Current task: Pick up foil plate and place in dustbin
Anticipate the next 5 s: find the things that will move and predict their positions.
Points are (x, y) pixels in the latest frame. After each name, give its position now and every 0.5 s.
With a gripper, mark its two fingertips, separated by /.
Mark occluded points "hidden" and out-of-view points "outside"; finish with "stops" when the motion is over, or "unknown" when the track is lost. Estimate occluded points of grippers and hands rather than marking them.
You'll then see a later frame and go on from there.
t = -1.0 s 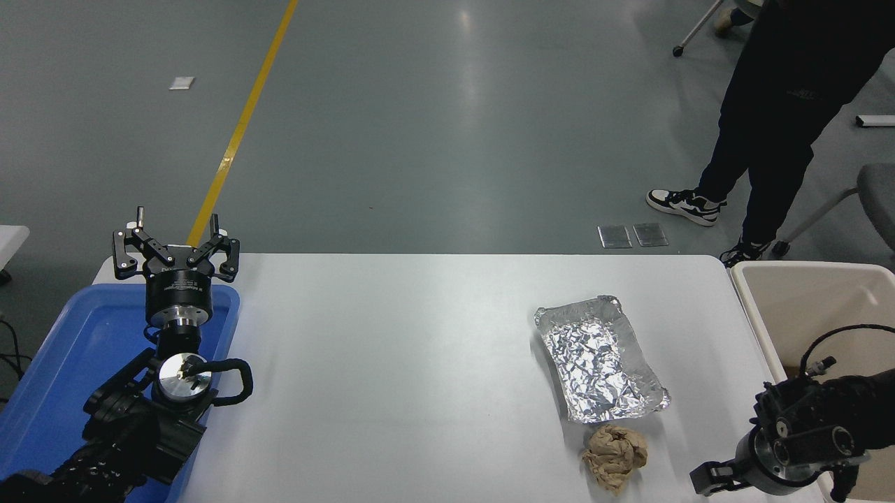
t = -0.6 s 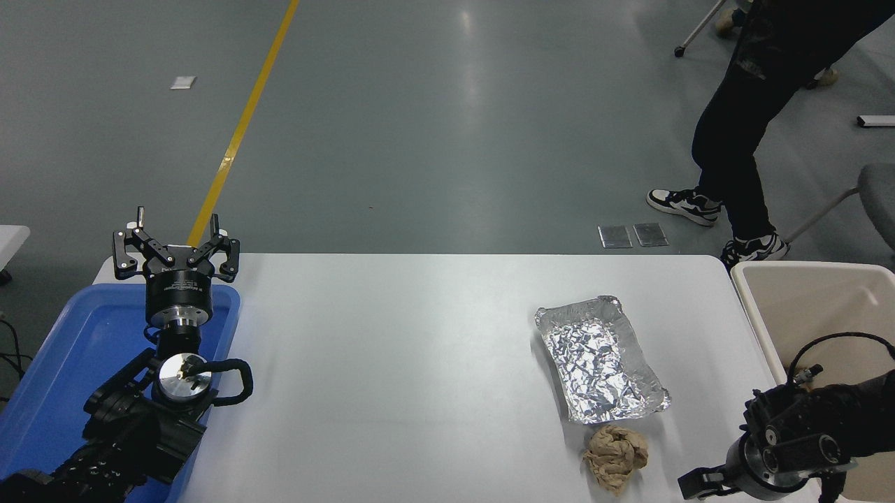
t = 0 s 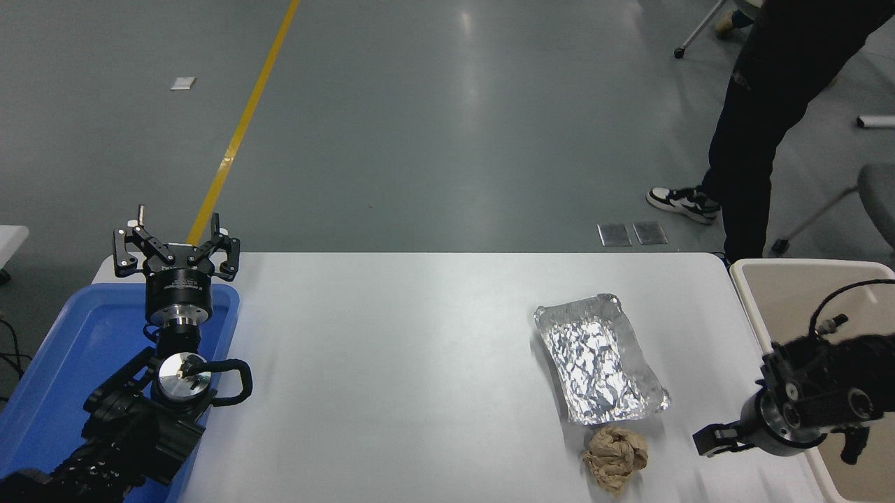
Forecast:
silver foil plate: (600, 359) (600, 359) (600, 359) (600, 359) (600, 359) (600, 359) (601, 354) (624, 328) (666, 265) (745, 201) (874, 212)
robot's right gripper: (710, 450)/(772, 443) (737, 344)/(811, 336) (690, 259)/(769, 251) (650, 239)/(719, 230) (618, 297)/(675, 289) (614, 347)/(657, 343) (634, 357)/(634, 357) (643, 334)/(643, 334) (717, 247)/(717, 247) (779, 178)/(779, 178) outside

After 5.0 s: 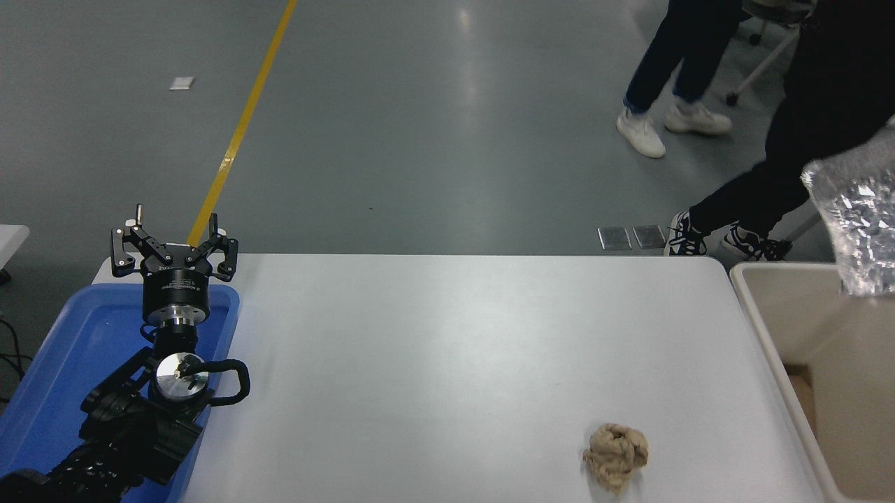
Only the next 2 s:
silver foil plate: (882, 212) (891, 297) (869, 356) hidden hidden
robot's right gripper: outside outside outside (869, 337)/outside (792, 259)/(867, 266)

